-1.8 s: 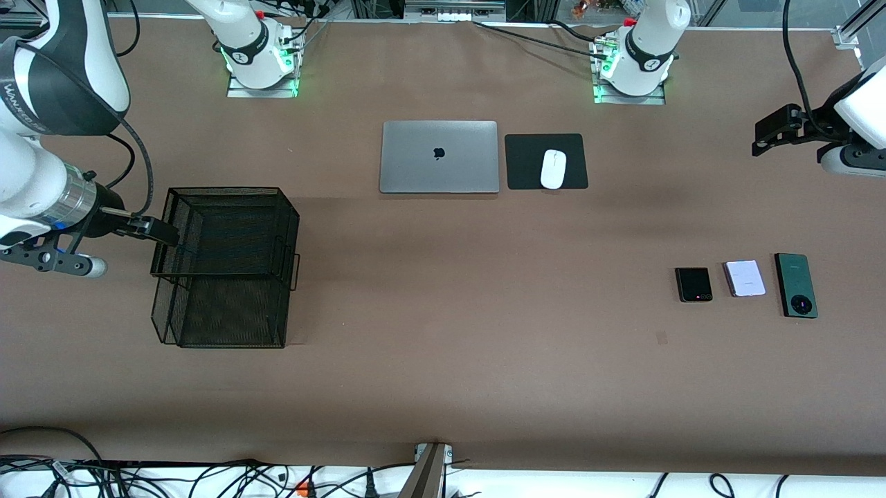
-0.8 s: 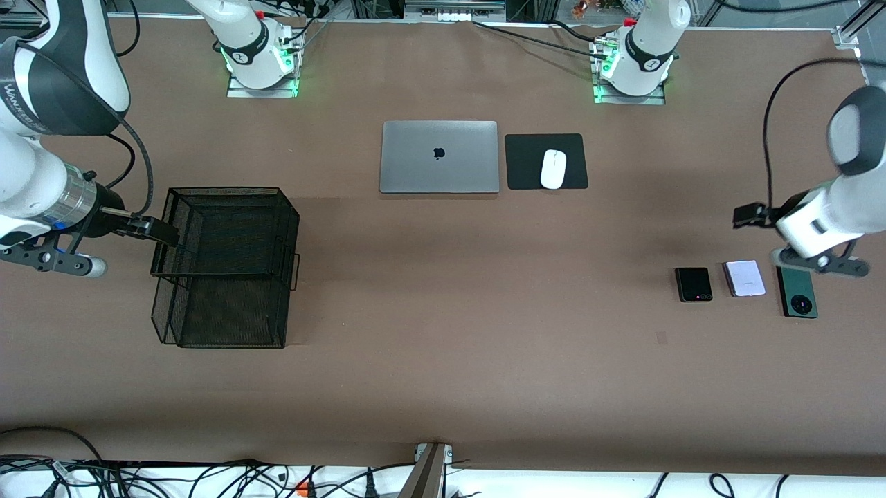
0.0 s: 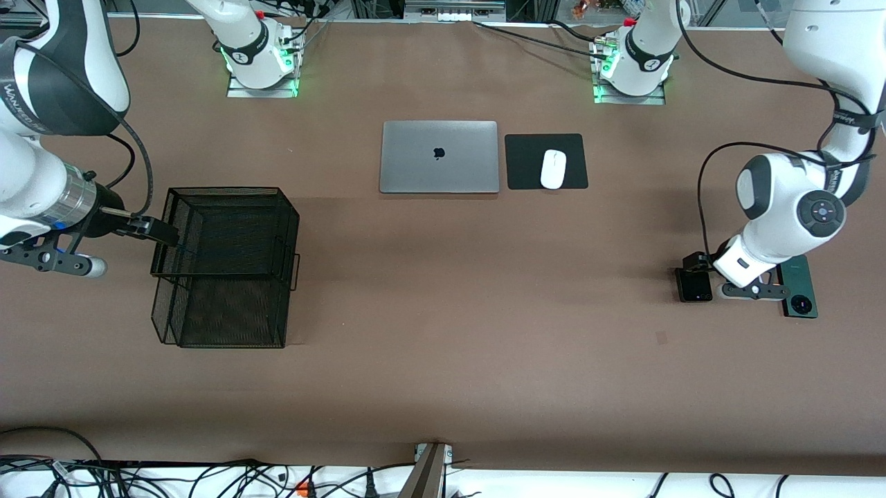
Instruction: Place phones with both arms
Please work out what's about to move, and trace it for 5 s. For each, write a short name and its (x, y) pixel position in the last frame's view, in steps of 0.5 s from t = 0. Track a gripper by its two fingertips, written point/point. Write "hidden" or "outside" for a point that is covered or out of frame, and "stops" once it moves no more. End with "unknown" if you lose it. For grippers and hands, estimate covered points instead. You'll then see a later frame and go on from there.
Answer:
small black folded phone: (694, 284) (694, 284) (694, 284) (694, 284) (689, 294) (630, 305) hidden hidden (416, 273) stops
robot's left gripper: (688, 272)/(726, 273) (682, 277)/(719, 276) (673, 282)/(709, 280) (671, 284)/(704, 282) (671, 291)/(701, 288) (620, 305)/(650, 300) (486, 276)/(516, 272) (411, 267)/(441, 265) (400, 271)/(429, 269) (396, 271)/(431, 269) (441, 297)/(479, 288)

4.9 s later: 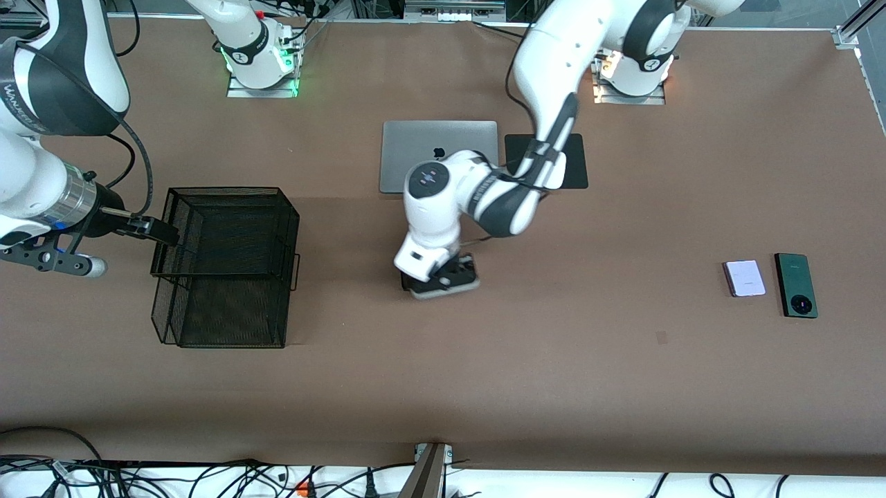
small black folded phone: (415, 271) (415, 271) (415, 271) (415, 271) (415, 271) (415, 271) (415, 271) (415, 272) (404, 276) (392, 279) hidden
lilac folded phone: (745, 278) (745, 278) (745, 278) (745, 278) (745, 278) (745, 278) (746, 279) (746, 282) (729, 297) (663, 304) (592, 299)
robot's left gripper: (422, 292)/(460, 284) (514, 287)/(554, 282) (633, 279)/(675, 281) (722, 278)/(765, 281) (740, 274)/(781, 274) (729, 277)/(765, 276) (727, 280)/(762, 278) (730, 282)/(759, 279) (720, 302)/(751, 299) (652, 312)/(682, 306) (538, 288)/(570, 284)
robot's right gripper: (126, 231)/(173, 242) (126, 232)/(173, 242) (143, 232)/(190, 240) (258, 229)/(303, 238) (369, 247)/(408, 248) (393, 261)/(429, 256) (400, 274)/(435, 266) (397, 277)/(431, 268) (399, 278)/(428, 271) (326, 282)/(361, 280) (201, 270)/(240, 269)

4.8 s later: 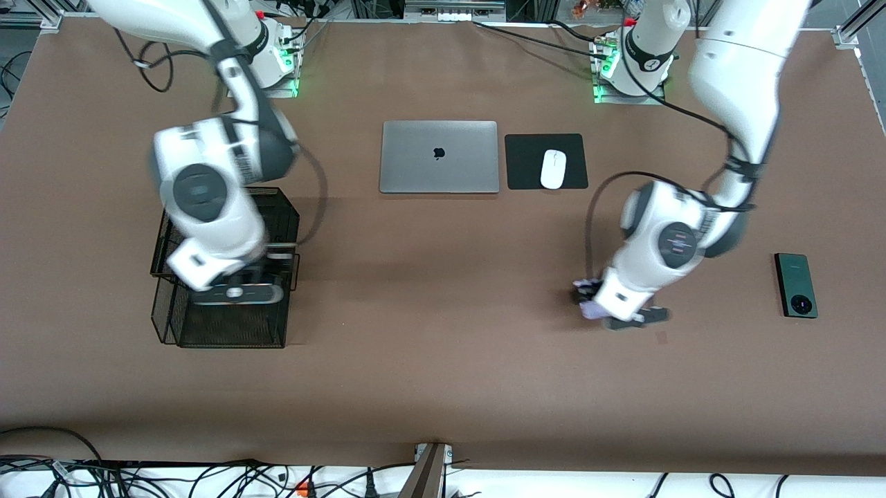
lilac folded phone: (592, 299) hidden hidden (417, 257) (417, 257) (417, 257) (417, 257) (417, 257) hidden (417, 257) (417, 257)
robot's left gripper: (580, 301)/(611, 295) (463, 271)/(495, 268) (422, 266)/(453, 263) (400, 257)/(430, 253) (396, 263)/(431, 256) (433, 282)/(469, 271) (531, 283)/(572, 278) (655, 277)/(699, 283) (743, 280)/(789, 293) (800, 275)/(845, 288) (793, 276)/(834, 283)
robot's right gripper: (243, 274)/(282, 274) (159, 251)/(196, 251) (175, 239)/(208, 241) (173, 237)/(206, 240) (167, 238)/(206, 241) (156, 238)/(197, 241) (223, 240)/(267, 241) (359, 248)/(400, 242) (397, 266)/(433, 258) stops

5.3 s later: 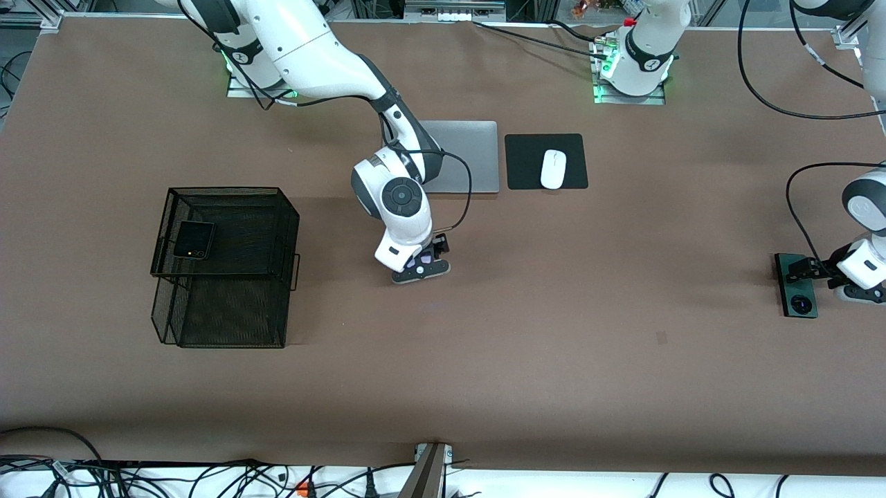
lilac folded phone: (417, 257) (393, 265) (348, 276) (292, 288) (236, 300) (219, 303) stops
dark green smartphone: (796, 285) (796, 285) (796, 286) (796, 286) (796, 287) (793, 291) (739, 301) (627, 296) (541, 284) (474, 274) (424, 267)
robot's left gripper: (790, 280)/(829, 285) (786, 286)/(824, 290) (780, 290)/(815, 291) (781, 292)/(814, 292) (784, 294)/(813, 293) (778, 299)/(806, 298) (733, 310)/(762, 307) (619, 308)/(649, 305) (483, 269)/(514, 263) (421, 271)/(452, 268) (406, 269)/(436, 267)
robot's right gripper: (402, 263)/(435, 256) (393, 269)/(423, 263) (274, 277)/(314, 278) (183, 294)/(222, 297) (197, 305)/(231, 308) (206, 303)/(238, 305) (201, 305)/(238, 308) (177, 295)/(216, 298) (172, 281)/(214, 283) (177, 277)/(219, 278) (177, 277)/(219, 277)

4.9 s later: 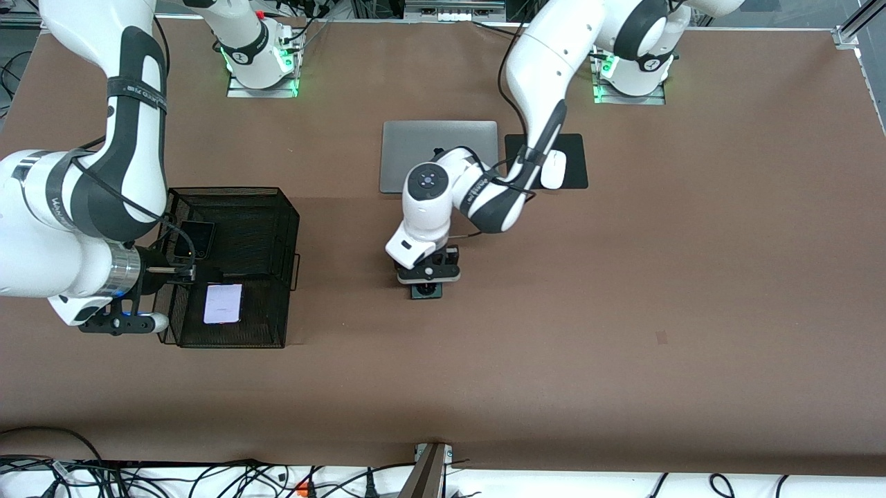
dark green smartphone: (424, 267) (424, 267) (424, 267) (424, 267) (424, 267) (424, 267) (424, 267) (424, 267) (424, 267) (407, 270) (354, 275)
robot's left gripper: (409, 272)/(439, 270) (405, 272)/(440, 270) (438, 294)/(477, 286) (577, 296)/(623, 289) (733, 243)/(789, 247) (775, 186)/(835, 196) (769, 172)/(829, 184) (777, 170)/(837, 181) (748, 171)/(804, 186) (737, 173)/(791, 187) (738, 173)/(792, 187)
robot's right gripper: (177, 277)/(219, 277) (177, 277)/(219, 277) (199, 271)/(241, 272) (325, 258)/(368, 253) (394, 276)/(432, 270) (406, 281)/(441, 274) (407, 278)/(442, 271) (408, 277)/(442, 270) (410, 276)/(439, 270) (397, 276)/(427, 271) (340, 285)/(375, 283)

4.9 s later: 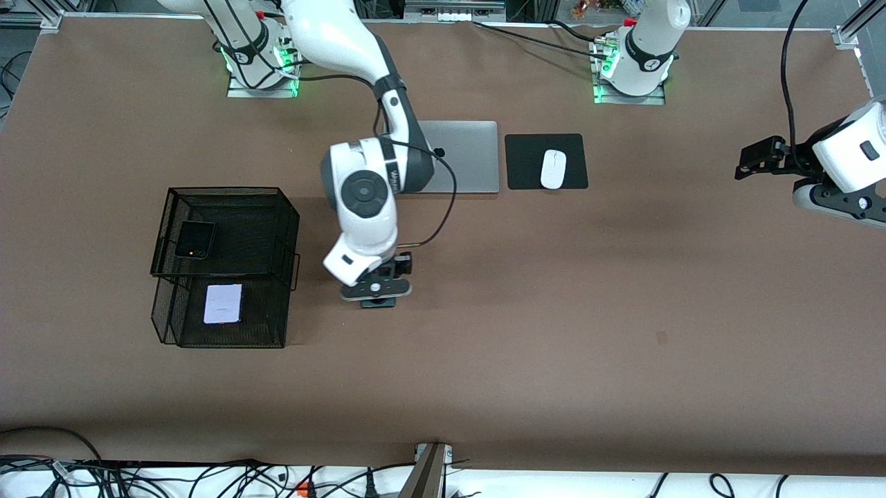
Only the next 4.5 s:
dark green smartphone: (378, 275) (278, 275) (261, 257) (249, 238) (238, 222) (241, 224) stops
robot's left gripper: (738, 173)/(792, 188) (740, 168)/(794, 182) (741, 161)/(795, 175) (742, 158)/(796, 172) (741, 157)/(795, 171) (742, 157)/(796, 171) (742, 157)/(796, 171) (740, 159)/(794, 172) (738, 162)/(791, 175) (756, 173)/(810, 184)
robot's right gripper: (360, 281)/(393, 278) (252, 279)/(292, 278) (207, 251)/(244, 251) (224, 229)/(259, 228) (223, 227)/(256, 226) (225, 230)/(264, 230) (199, 245)/(240, 245) (132, 232)/(175, 232) (93, 228)/(132, 226) (86, 218)/(134, 218)

